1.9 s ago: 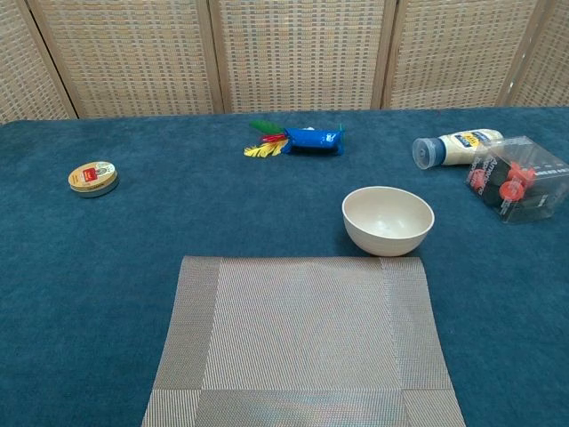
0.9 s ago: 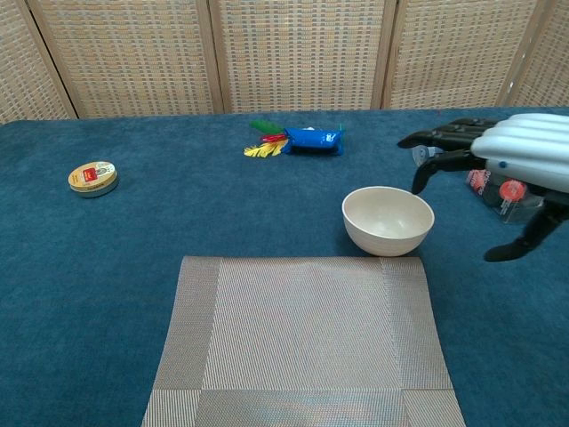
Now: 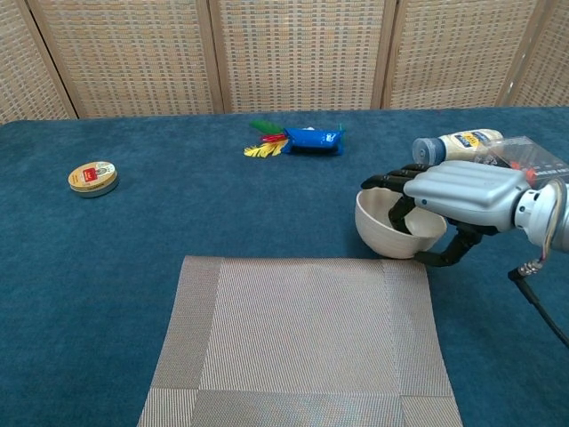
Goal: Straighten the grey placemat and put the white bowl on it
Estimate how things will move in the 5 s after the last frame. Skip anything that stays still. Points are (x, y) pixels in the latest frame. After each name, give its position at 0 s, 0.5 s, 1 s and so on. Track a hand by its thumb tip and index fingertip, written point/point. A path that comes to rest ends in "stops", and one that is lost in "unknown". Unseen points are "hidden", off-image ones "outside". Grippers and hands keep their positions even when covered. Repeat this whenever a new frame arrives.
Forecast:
white bowl: (400, 223) (415, 162) hidden hidden hidden hidden hidden hidden hidden hidden hidden
left robot hand: outside outside outside outside outside outside (70, 356)/(145, 302) (90, 384)/(151, 347) (114, 424)/(159, 409) (127, 425)/(170, 423) (140, 425)/(181, 421)
right robot hand: (416, 256)/(409, 234) (440, 202)/(442, 181) outside outside outside outside outside outside outside outside outside

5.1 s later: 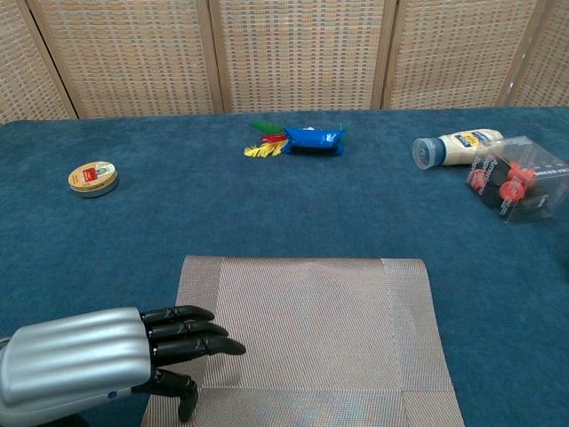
grey woven placemat: (303, 346) (307, 345) (309, 344) (311, 342) (295, 323) (260, 273) (229, 259) (217, 263) stops
left robot hand: (142, 425)/(183, 420) (156, 425)/(192, 423) (167, 416)/(187, 417) (191, 355)/(198, 357) (195, 243)/(202, 242) (139, 148)/(143, 144) (60, 129)/(52, 82) outside outside outside outside
right robot hand: outside outside outside outside outside outside outside outside (447, 312)/(350, 232) (416, 302)/(328, 231) (386, 309)/(303, 243)

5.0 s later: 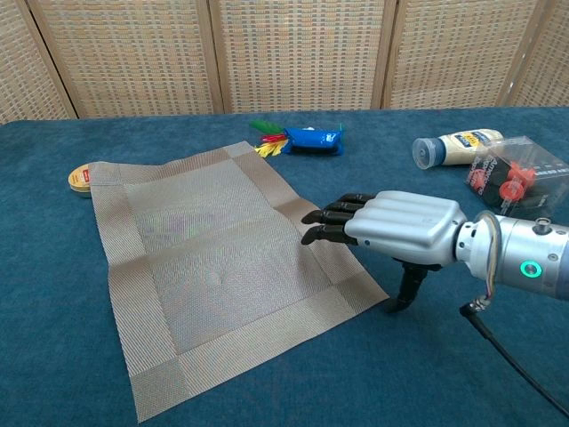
grey woven placemat: (217, 263) (212, 257) (209, 253) (207, 253) (206, 253) (208, 258) (252, 286) (319, 289) (315, 257) stops
right robot hand: (386, 309)/(303, 243) (361, 304)/(285, 243) (347, 297)/(283, 246) (340, 278)/(294, 252) (334, 265)/(330, 268) (332, 264)/(326, 267) (418, 286)/(413, 292) (475, 227)/(469, 234) (430, 139)/(402, 140) (463, 95)/(363, 68) outside

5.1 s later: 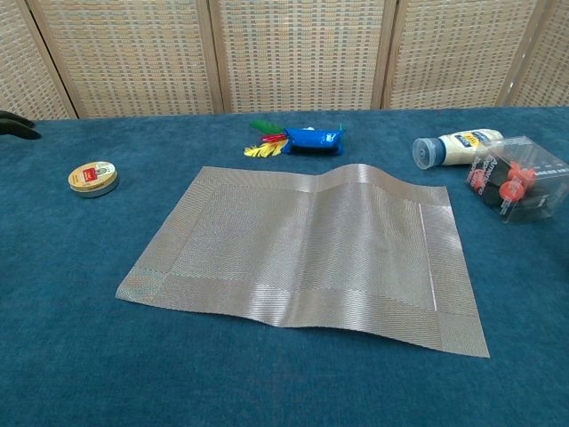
grey woven placemat: (314, 255) (314, 255) (314, 255) (314, 255) (314, 255) (318, 254) (323, 253) (322, 255) (312, 267) (297, 289) (273, 308)
left robot hand: (0, 218)/(39, 137) (88, 276)/(147, 215) (121, 297)/(172, 252) (138, 301)/(187, 260) (130, 312)/(180, 265) (139, 304)/(183, 264) (151, 287)/(188, 262) (162, 271)/(183, 267) (165, 270)/(172, 284) (148, 301)/(153, 324) (113, 322)/(117, 343)

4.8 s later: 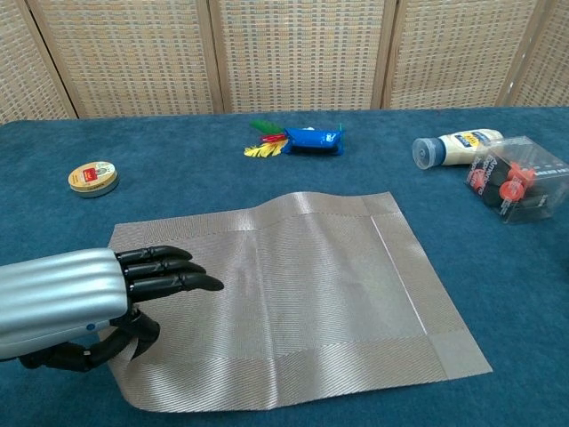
white bowl: hidden hidden hidden hidden hidden hidden hidden hidden (567, 189) (444, 196) (292, 225)
grey woven placemat: (285, 302) (261, 314) (266, 315) (256, 316) (247, 318) stops
left robot hand: (130, 333)/(134, 356) (100, 313)/(103, 333) (117, 324)/(121, 346) (85, 355)/(159, 296) (26, 266)/(85, 169) outside outside outside outside outside outside
right robot hand: outside outside outside outside outside outside outside outside outside (437, 243)/(439, 224) (322, 262)/(320, 246)

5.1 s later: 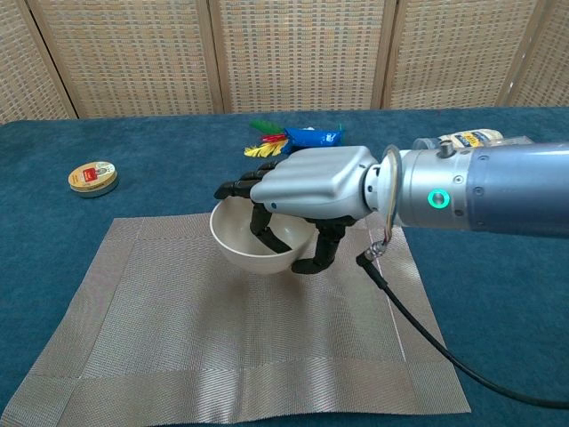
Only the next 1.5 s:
white bowl: (262, 231) (264, 264) (278, 267) (279, 273)
right robot hand: (293, 267)/(290, 251) (299, 299)/(283, 282) (340, 302)/(269, 262) (372, 265)/(265, 190)

